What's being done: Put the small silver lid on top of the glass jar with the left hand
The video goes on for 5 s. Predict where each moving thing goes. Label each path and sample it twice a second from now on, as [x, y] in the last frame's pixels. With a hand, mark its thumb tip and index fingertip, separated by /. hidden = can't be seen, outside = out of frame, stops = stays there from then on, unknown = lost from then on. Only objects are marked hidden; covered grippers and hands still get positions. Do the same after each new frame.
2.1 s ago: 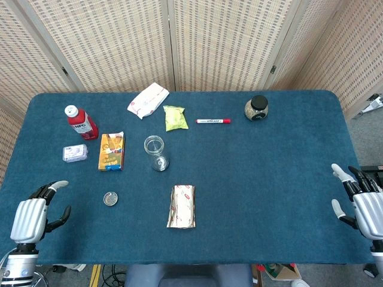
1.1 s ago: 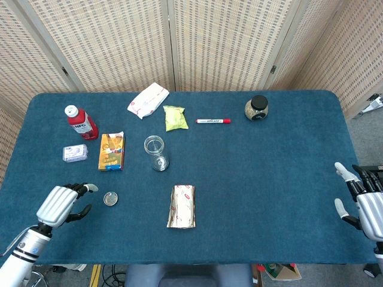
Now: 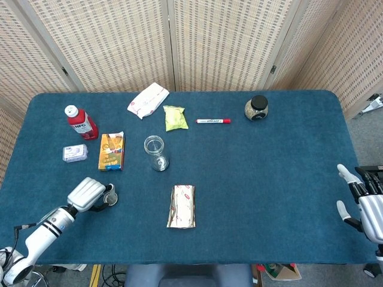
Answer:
small silver lid: [111, 199] [111, 199] [111, 199] [111, 200] [112, 199] [110, 191] [116, 170] [130, 155] [141, 146] [152, 143] [153, 143]
left hand: [108, 204]/[113, 190] [109, 203]/[114, 191] [111, 202]/[113, 193] [113, 202]/[114, 194] [113, 201]/[114, 194] [111, 193]/[111, 186] [117, 172]/[117, 164] [131, 156]/[131, 149] [142, 147]/[142, 140] [153, 143]/[154, 136] [155, 143]/[157, 136]
right hand: [339, 202]/[339, 166] [342, 202]/[342, 166] [343, 202]/[344, 166] [344, 202]/[344, 166] [344, 202]/[345, 166] [344, 202]/[345, 166] [342, 201]/[342, 165] [342, 202]/[342, 165] [343, 202]/[344, 166] [346, 203]/[348, 167] [348, 204]/[351, 167]

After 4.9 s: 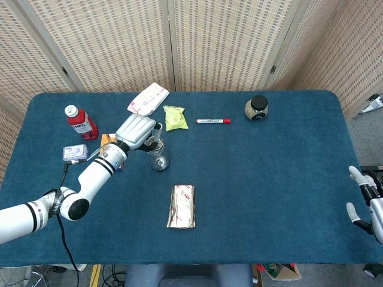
left hand: [156, 143]/[157, 136] [154, 143]/[155, 137] [152, 144]/[153, 137] [150, 144]/[151, 138] [149, 145]/[149, 140] [148, 146]/[161, 110] [149, 154]/[159, 130] [151, 164]/[160, 142] stops

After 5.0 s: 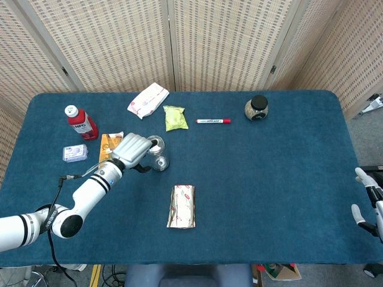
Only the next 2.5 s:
left hand: [150, 167]/[159, 144] [147, 164]/[156, 141] [145, 163]/[153, 138] [137, 160]/[144, 134] [99, 175]/[99, 145] [81, 198]/[78, 168]
right hand: [354, 205]/[357, 169] [354, 205]/[357, 169] [354, 205]/[357, 168] [353, 204]/[356, 168] [348, 201]/[348, 165] [339, 201]/[338, 166]

